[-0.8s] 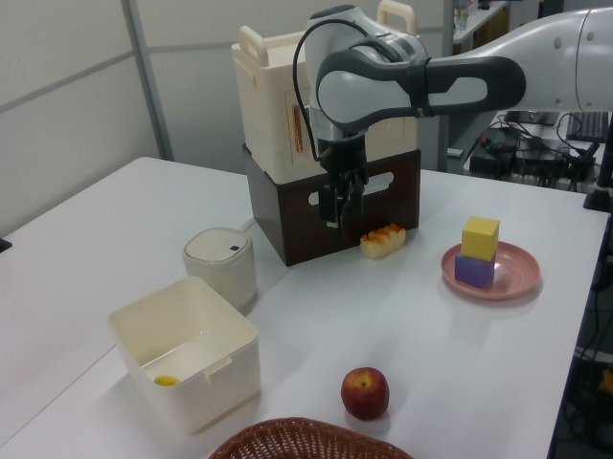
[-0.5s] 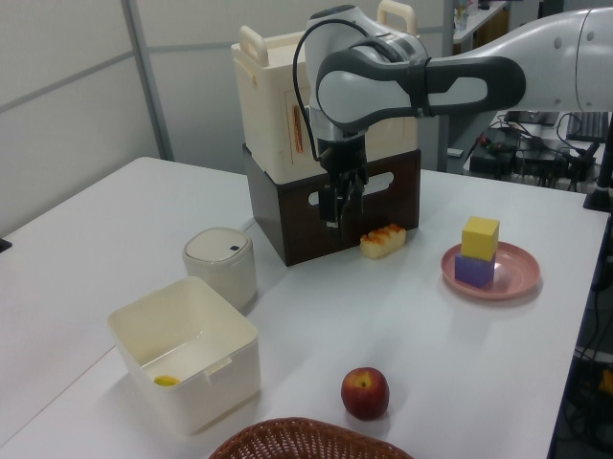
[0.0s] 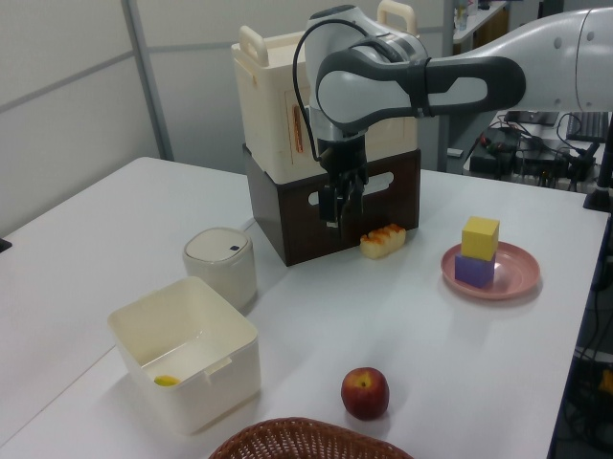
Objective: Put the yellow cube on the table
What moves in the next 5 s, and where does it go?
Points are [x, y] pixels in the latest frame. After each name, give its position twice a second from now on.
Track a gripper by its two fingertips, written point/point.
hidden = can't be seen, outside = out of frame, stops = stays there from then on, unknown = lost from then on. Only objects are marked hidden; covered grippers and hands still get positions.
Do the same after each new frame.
yellow cube: [480, 238] [480, 238] [480, 238] [480, 238] [480, 238] [480, 238] [480, 238] [480, 238] [480, 238] [477, 238] [451, 230]
gripper: [356, 213]/[337, 236] [356, 212]/[337, 236] [362, 191]/[351, 217] [377, 192]/[385, 222] [374, 211]/[389, 241] [372, 216]/[386, 246] [412, 207]/[418, 233] [476, 198]/[471, 218] [492, 208]/[485, 226] [485, 223]/[476, 239] [466, 211]/[461, 221]

